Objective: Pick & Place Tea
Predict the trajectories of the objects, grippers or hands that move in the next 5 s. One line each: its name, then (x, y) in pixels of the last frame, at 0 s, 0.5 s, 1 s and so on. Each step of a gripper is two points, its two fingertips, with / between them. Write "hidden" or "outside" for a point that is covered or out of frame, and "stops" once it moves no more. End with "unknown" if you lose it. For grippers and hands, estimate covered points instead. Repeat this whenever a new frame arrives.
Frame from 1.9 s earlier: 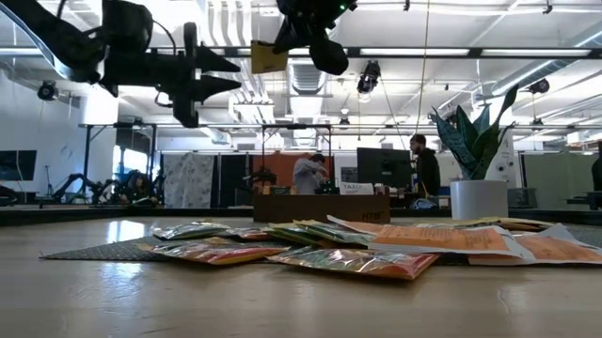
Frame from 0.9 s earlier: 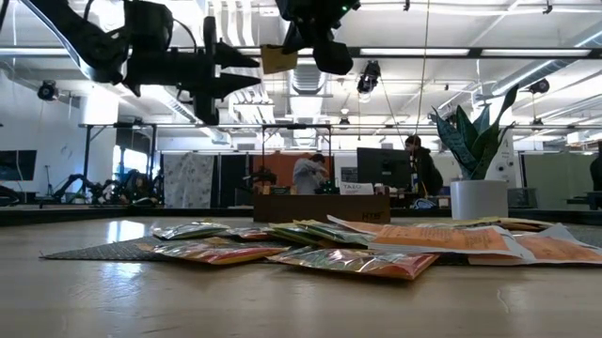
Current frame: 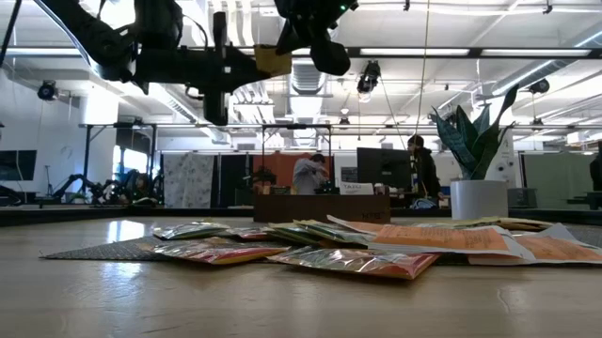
yellow-green tea packet: (273, 61) (273, 66) (265, 70) (246, 84) (250, 70) (253, 60) (255, 55) (257, 53) hidden hidden hidden
robot's left gripper: (269, 75)/(269, 73) (269, 76)/(269, 75) (264, 90)/(264, 89) (255, 88)/(255, 87) (256, 53)/(256, 53) (261, 48)/(261, 47) (265, 42)/(265, 41) (252, 55)/(253, 49) (213, 49)/(218, 41) (201, 22)/(201, 9) (241, 16)/(243, 4)
robot's right gripper: (278, 52)/(278, 52) (277, 53)/(277, 51) (292, 57)/(294, 50) (297, 52)/(301, 68) (277, 39)/(279, 59) (272, 40)/(273, 56) (271, 44)/(272, 48) (277, 52)/(277, 53) (261, 38)/(261, 38) (256, 2)/(256, 2) (252, 10)/(252, 10)

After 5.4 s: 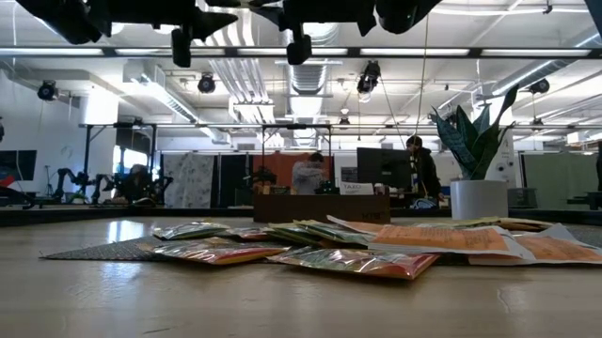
yellow-green tea packet: (246, 0) (240, 23) (235, 46) (229, 69) (246, 73) (263, 78) (273, 81) (277, 86) (289, 110) (306, 154) (314, 178)
robot's left gripper: (237, 15)/(240, 3) (237, 14)/(239, 5) (241, 13)/(241, 12) (225, 67)/(225, 67) (245, 82)/(245, 81) (267, 81)/(267, 81) (272, 77)/(271, 77) (267, 82)/(268, 78) (228, 93)/(229, 89) (219, 100)/(221, 94) (220, 101)/(222, 96)
robot's right gripper: (251, 6)/(251, 6) (247, 5)/(247, 7) (241, 11)/(244, 25) (254, 41)/(261, 56) (272, 52)/(275, 62) (279, 59)/(282, 69) (281, 63)/(282, 67) (283, 70)/(283, 70) (303, 106)/(303, 106) (318, 143)/(318, 143) (318, 171)/(318, 171)

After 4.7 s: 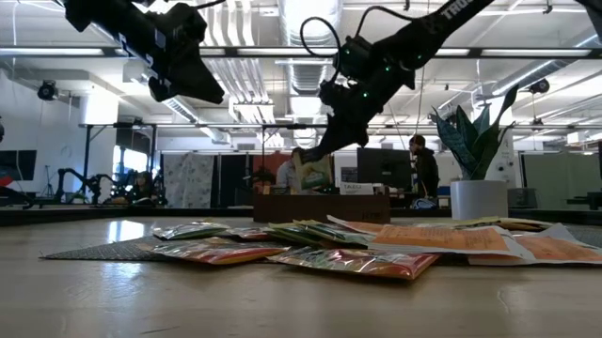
yellow-green tea packet: (312, 171) (316, 182) (319, 192) (319, 197) (319, 201) stops
robot's left gripper: (220, 100)/(222, 95) (220, 101)/(222, 96) (220, 101)/(222, 96) (219, 102)/(222, 97) (205, 114)/(207, 110) (155, 168)/(156, 161) (145, 164)/(148, 154) (134, 186)/(140, 176) (154, 202)/(159, 191) (160, 203)/(163, 194) (140, 211)/(142, 201)
robot's right gripper: (316, 156)/(316, 156) (321, 172)/(321, 172) (323, 181)/(323, 181) (329, 186)/(331, 186) (320, 165)/(323, 166) (312, 156)/(314, 160) (286, 133)/(287, 139) (251, 128)/(256, 139) (268, 163)/(275, 173) (441, 168)/(444, 168) (326, 153)/(333, 160)

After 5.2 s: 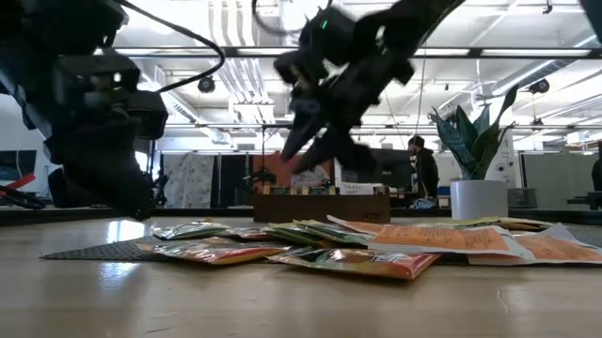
green foil tea packet: (191, 230) (192, 230) (196, 231) (201, 231) (200, 230) (201, 228) (205, 225) (212, 222) (223, 204) (243, 166) (286, 156)
yellow and black tea packet: (513, 223) (513, 223) (513, 223) (513, 223) (513, 223) (513, 223) (516, 223) (522, 223) stops
grey textured mat: (329, 243) (329, 243) (329, 243) (328, 243) (325, 244) (325, 244) (330, 244) (338, 243) (343, 242) stops
red and yellow foil tea packet: (216, 252) (216, 252) (216, 252) (215, 252) (210, 253) (210, 253) (215, 253) (223, 251) (228, 251) stops
red and green foil tea packet: (356, 262) (356, 262) (356, 262) (357, 263) (355, 264) (355, 264) (358, 263) (365, 262) stops
orange and white tea packet: (444, 240) (444, 240) (444, 240) (444, 240) (444, 240) (444, 240) (447, 240) (453, 240) stops
orange and white tea packet: (541, 248) (541, 248) (541, 248) (541, 248) (541, 248) (541, 248) (544, 248) (550, 248) stops
dark green tea packet: (325, 233) (325, 233) (324, 232) (322, 230) (322, 233) (322, 233) (326, 233) (333, 232) stops
robot's left gripper: (145, 215)/(149, 206) (168, 228)/(177, 219) (171, 235)/(181, 226) (194, 224)/(202, 217) (202, 196)/(209, 185) (169, 215)/(176, 205) (178, 236)/(185, 228) (182, 236)/(190, 228) (185, 233)/(193, 225) (202, 180)/(209, 168) (202, 117)/(207, 106)
robot's right gripper: (283, 163)/(291, 174) (242, 185)/(251, 201) (228, 206)/(236, 223) (212, 208)/(220, 225) (226, 200)/(235, 214) (228, 210)/(239, 222) (223, 207)/(234, 220) (232, 212)/(243, 225) (227, 212)/(233, 220) (236, 169)/(236, 169) (294, 129)/(294, 129)

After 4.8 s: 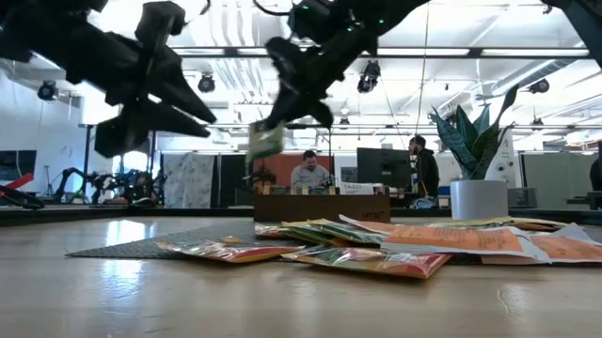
green foil tea packet: (266, 140) (316, 180) (322, 191) (325, 200) stops
yellow and black tea packet: (525, 223) (525, 223) (525, 223) (525, 223) (525, 223) (525, 223) (525, 223) (525, 223) (525, 223) (525, 223) (500, 212)
robot's left gripper: (208, 131)/(213, 120) (200, 110)/(206, 100) (201, 110)/(206, 100) (200, 111)/(206, 101) (200, 112)/(206, 102) (198, 115)/(204, 105) (193, 125)/(199, 115) stops
robot's right gripper: (270, 125)/(270, 125) (314, 168)/(314, 168) (321, 179)/(321, 179) (321, 185)/(323, 186) (331, 170)/(335, 171) (416, 171)/(418, 174) (528, 202)/(533, 199) (538, 208)/(537, 203) (566, 224)/(552, 208) (562, 228)/(552, 212) (528, 223)/(528, 222)

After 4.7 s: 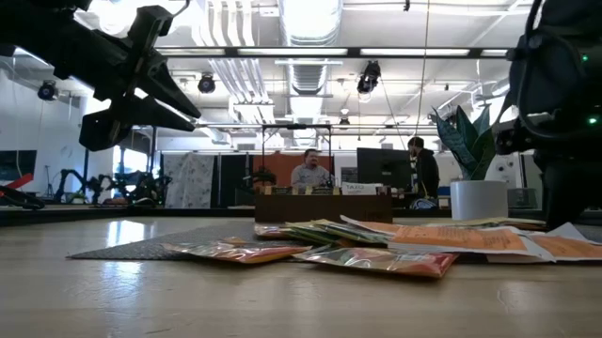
yellow and black tea packet: (525, 223) (484, 204) (469, 205) (472, 217) (473, 223) (473, 223) (472, 222) (464, 222) (456, 223) (449, 223) (444, 223)
grey textured mat: (348, 242) (348, 242) (348, 242) (348, 242) (348, 242) (348, 242) (342, 243) (319, 244) (316, 244) (313, 244) (310, 244)
red and yellow foil tea packet: (239, 251) (239, 251) (239, 251) (239, 251) (239, 251) (239, 251) (230, 251) (194, 255) (189, 255) (185, 255) (182, 255)
red and green foil tea packet: (380, 260) (380, 260) (380, 260) (380, 260) (380, 260) (380, 260) (372, 261) (341, 266) (338, 266) (334, 266) (331, 266)
orange and white tea packet: (462, 239) (462, 239) (462, 239) (462, 239) (462, 239) (462, 239) (456, 240) (434, 243) (431, 243) (428, 243) (424, 243)
orange and white tea packet: (555, 246) (555, 246) (555, 246) (555, 246) (555, 246) (555, 246) (552, 247) (538, 250) (536, 250) (533, 250) (529, 249)
dark green tea packet: (341, 232) (341, 232) (341, 232) (341, 232) (341, 232) (341, 232) (336, 232) (312, 235) (309, 235) (306, 235) (304, 234)
robot's left gripper: (193, 125)/(199, 115) (194, 125)/(200, 115) (194, 125)/(200, 114) (194, 124)/(200, 114) (211, 115)/(216, 103) (225, 135)/(231, 123) (241, 140)/(248, 128) (298, 130)/(303, 118) (342, 184)/(349, 173) (370, 214)/(378, 203) (364, 224)/(372, 214)
robot's right gripper: (552, 227)/(548, 214) (510, 216)/(510, 216) (417, 111)/(417, 111) (425, 137)/(425, 138) (424, 207)/(431, 215) (432, 212)/(448, 220) (429, 214)/(443, 223) (411, 216)/(427, 229) (410, 214)/(426, 228) (413, 211)/(429, 227) (390, 190)/(405, 209)

